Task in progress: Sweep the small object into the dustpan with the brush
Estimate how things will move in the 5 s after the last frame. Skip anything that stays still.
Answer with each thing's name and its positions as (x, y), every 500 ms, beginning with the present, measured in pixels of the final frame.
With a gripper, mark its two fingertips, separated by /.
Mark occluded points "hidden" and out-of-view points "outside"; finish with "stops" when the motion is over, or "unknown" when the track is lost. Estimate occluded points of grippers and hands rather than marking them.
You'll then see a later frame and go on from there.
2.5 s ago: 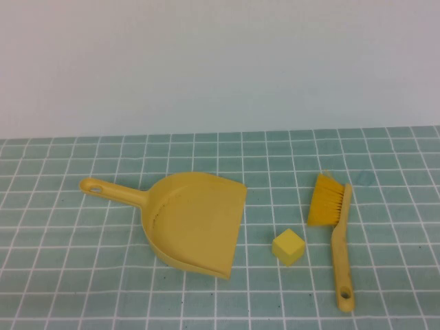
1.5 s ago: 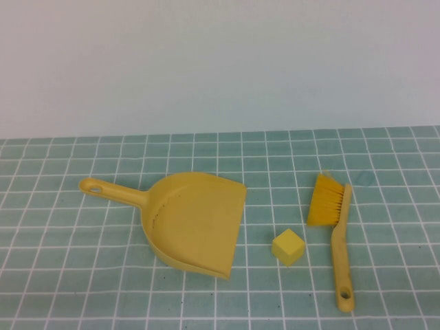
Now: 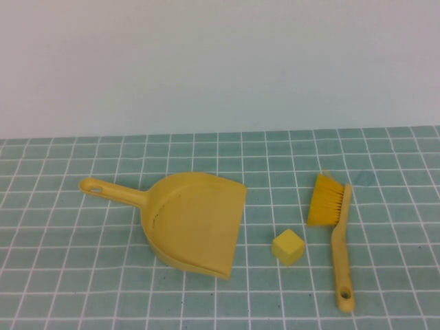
yellow brush: (335, 232) (335, 232) (335, 232) (335, 232) (335, 232) (335, 233) (331, 233) (312, 211) (231, 135) (134, 170) (119, 181)
robot's left gripper: outside outside (34, 253)/(34, 253) (42, 249)/(42, 248) (48, 249)/(48, 249) (50, 247)/(50, 246) (53, 247)/(53, 247) (64, 239)/(65, 239) (126, 199)/(135, 178) (128, 201)/(137, 182) (120, 199)/(132, 181)
robot's right gripper: outside outside outside (368, 269)/(368, 269) (342, 271)/(352, 268) (327, 271)/(354, 265) (332, 276)/(348, 272) (333, 255)/(346, 252) (248, 193)/(262, 187) (169, 238)/(184, 229) (150, 252)/(166, 243)

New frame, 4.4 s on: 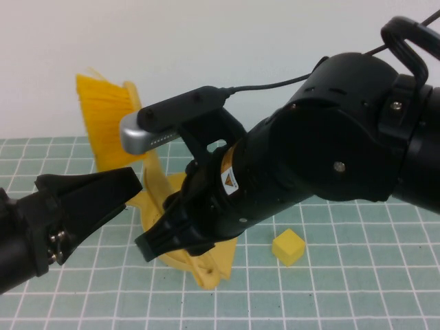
yellow brush: (137, 168) (122, 179) (105, 190) (95, 143) (93, 129) (74, 150) (71, 162) (69, 170) (66, 179) (58, 184) (62, 185)
robot's left gripper: (128, 201)/(137, 182) (121, 200)/(133, 182) (122, 203)/(134, 185) (125, 207)/(137, 190) (126, 195)/(135, 176) (121, 183)/(129, 163) (116, 165)/(117, 162) (135, 184)/(135, 184) (106, 188)/(106, 188) (104, 193)/(104, 193) (106, 194)/(106, 194)
robot's right gripper: (173, 234)/(188, 225) (156, 249)/(172, 239) (138, 266)/(154, 254) (148, 224)/(163, 211) (144, 206)/(160, 194) (121, 230)/(138, 218) (119, 240)/(136, 227) (119, 255)/(144, 234) (217, 176)/(252, 145) (304, 294)/(328, 267) outside

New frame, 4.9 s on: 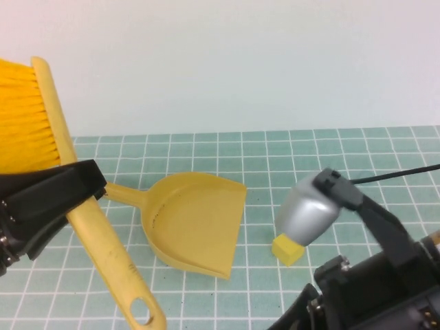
yellow brush: (58, 184) (77, 187) (88, 189) (84, 187) (79, 160) (129, 97) (219, 93) (269, 177) (302, 230) (317, 232) (332, 233)
robot's left gripper: (102, 188)/(102, 188) (140, 229)/(140, 228) (139, 215)/(139, 215) (136, 206)/(136, 206) (138, 202)/(116, 179) (135, 189)/(131, 178) (99, 166)/(99, 166) (70, 207)/(98, 210) (76, 215)/(100, 235) (94, 207)/(111, 228) (96, 197)/(106, 220)
robot's right gripper: outside (201, 315)/(221, 298) (136, 299)/(147, 295) (102, 327)/(110, 321) (79, 283)/(84, 278) (118, 165)/(122, 166) (221, 176)/(228, 176) (283, 244)/(291, 241) (323, 292)/(331, 288) (336, 298)/(345, 294) (351, 293)/(361, 289)

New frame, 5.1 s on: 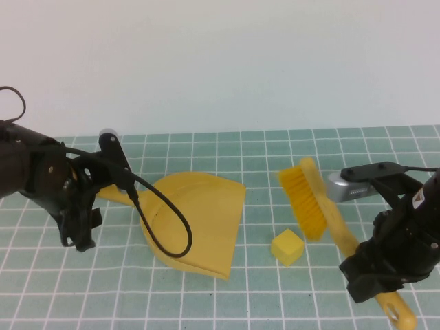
yellow brush: (335, 234) (349, 234) (360, 238) (370, 243) (374, 252) (377, 255) (375, 255) (375, 249) (377, 238) (379, 228) (379, 251)
yellow dustpan: (181, 220) (181, 220) (181, 220) (181, 220) (180, 222) (179, 224) (179, 225) (184, 226) (190, 227) (197, 228) (199, 252)
robot's left gripper: (94, 200)/(103, 222) (86, 155)/(90, 180) (104, 158)/(106, 193) (110, 179)/(106, 211) (124, 174)/(122, 199) (124, 168)/(124, 194) (130, 161)/(127, 189) (130, 171)/(127, 199) (138, 190)/(134, 214) (169, 206)/(169, 206) (160, 235)/(160, 235)
robot's right gripper: (356, 294)/(366, 290) (383, 292)/(393, 287) (400, 295)/(410, 289) (406, 300)/(417, 294) (414, 311)/(424, 305) (417, 312)/(427, 306) (417, 312)/(427, 306) (411, 313)/(421, 307) (404, 306)/(414, 300) (393, 281)/(403, 276) (405, 301)/(416, 297)

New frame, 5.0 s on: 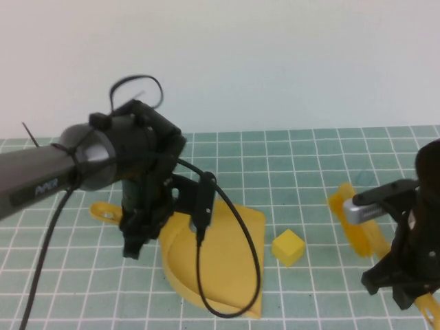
yellow brush: (379, 251) (370, 263) (298, 217) (319, 228) (283, 253) (295, 235) (323, 216) (332, 236) (333, 249) (317, 261) (307, 267)
yellow dustpan: (199, 252) (214, 248) (218, 247) (219, 247) (220, 247) (222, 247) stops
yellow cube: (288, 247) (295, 248) (277, 249) (273, 250) (227, 263) (230, 266) (241, 265) (241, 265) (241, 265) (239, 263) (239, 261)
robot's left gripper: (160, 235)/(160, 235) (174, 250)/(174, 250) (182, 255)/(182, 255) (179, 254)/(179, 254) (183, 252)/(183, 253) (178, 237)/(179, 268) (157, 217)/(158, 244) (139, 199)/(139, 199) (178, 119)/(178, 119) (184, 85)/(184, 85) (127, 6)/(127, 6)
robot's right gripper: (405, 301)/(416, 297) (388, 316)/(399, 312) (289, 271)/(299, 268) (349, 274)/(360, 269) (294, 312)/(305, 310) (303, 304)/(314, 301) (339, 260)/(350, 257) (352, 285)/(363, 283) (343, 303)/(364, 299) (366, 261)/(391, 255) outside

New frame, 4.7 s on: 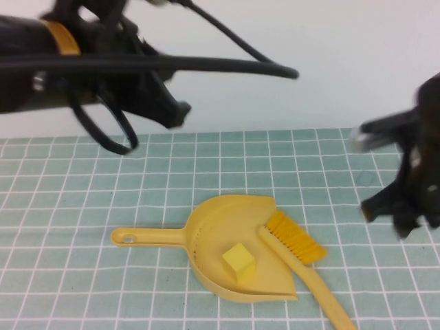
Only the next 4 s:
robot's left gripper: (179, 53)/(179, 53) (85, 42)/(85, 42) (64, 180)/(64, 180) (70, 191)/(70, 191) (76, 204)/(76, 204) outside outside outside outside
robot's right gripper: (399, 231)/(427, 223) outside outside outside outside outside outside outside outside

